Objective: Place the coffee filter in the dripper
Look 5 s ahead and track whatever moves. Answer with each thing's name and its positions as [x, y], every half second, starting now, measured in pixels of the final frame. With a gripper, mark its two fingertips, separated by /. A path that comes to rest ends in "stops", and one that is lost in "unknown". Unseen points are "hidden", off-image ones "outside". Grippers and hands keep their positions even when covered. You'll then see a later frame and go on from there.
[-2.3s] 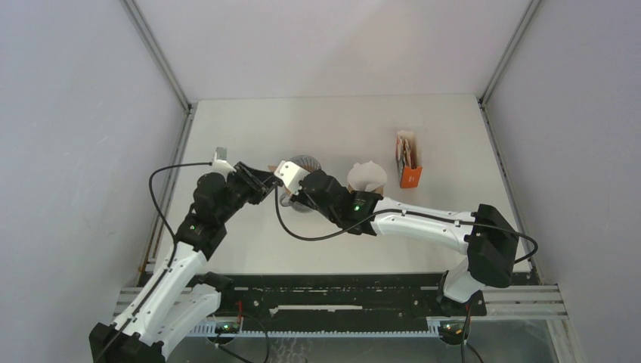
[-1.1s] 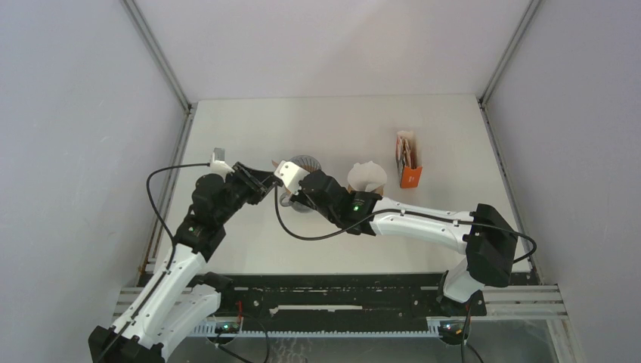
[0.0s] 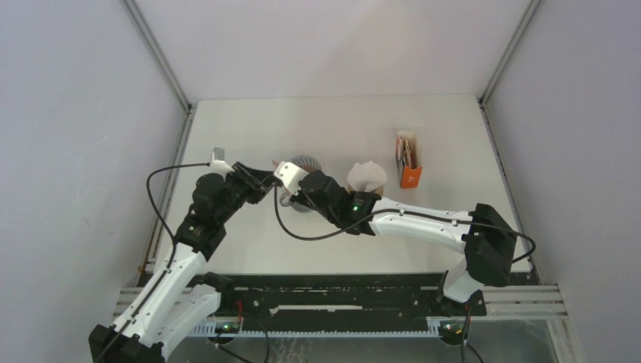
robot's left gripper: [279, 175]/[280, 173] [280, 174]/[281, 172] [279, 172]/[281, 170] [279, 171]/[280, 170] [281, 174]/[281, 174] [281, 175]/[282, 174] [281, 175]/[281, 174] [280, 175]/[280, 175] [281, 177]/[281, 177] [271, 181]/[273, 179] [273, 195]/[274, 192]

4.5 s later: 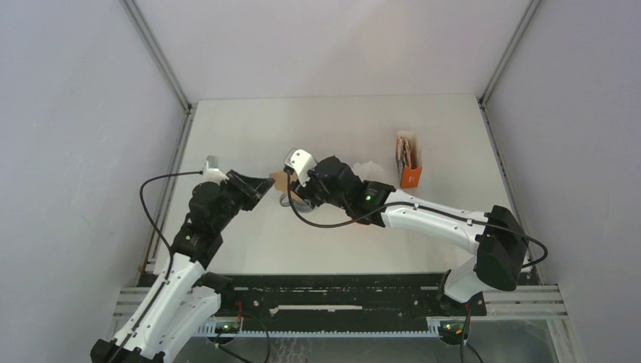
robot's left gripper: [271, 181]/[272, 179] [273, 195]/[275, 191] [271, 189]/[273, 186] [275, 186]/[276, 184] [276, 182]/[276, 182] [278, 181]/[278, 181] stops

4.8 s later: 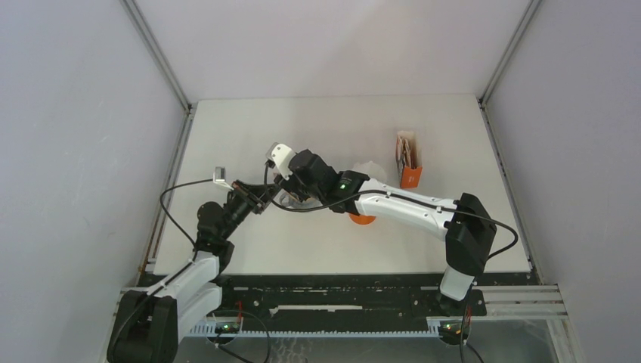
brown paper coffee filter: [295, 183] [295, 183] [295, 183] [294, 183] hidden hidden hidden hidden [291, 180] [292, 179] [296, 170]
robot's left gripper: [281, 183]/[281, 183] [281, 182]/[281, 182] [281, 177]/[282, 175] [278, 184]/[283, 178] [280, 182]/[285, 175] [279, 185]/[284, 179] [280, 183]/[280, 183] [281, 175]/[281, 175] [283, 176]/[283, 176] [284, 176]/[284, 176] [285, 172]/[287, 171]
robot's right gripper: [290, 185]/[298, 174] [295, 181]/[300, 173] [297, 176]/[297, 176] [296, 174]/[296, 174] [292, 177]/[292, 177] [291, 174]/[291, 174] [295, 170]/[295, 170] [295, 168]/[302, 161] [293, 176]/[302, 167] [301, 172]/[302, 171] [304, 163]/[304, 163]

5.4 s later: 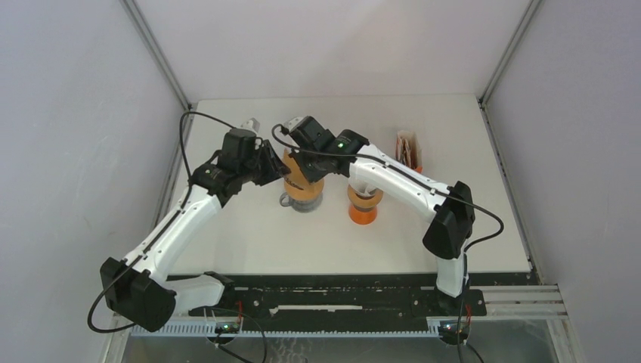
robot's right gripper: [310, 174]/[310, 174] [310, 175]/[310, 175] [309, 177]/[311, 176] [308, 174]/[319, 168] [308, 171]/[322, 164] [310, 167]/[327, 159] [310, 166]/[327, 158] [312, 174]/[328, 166] stops

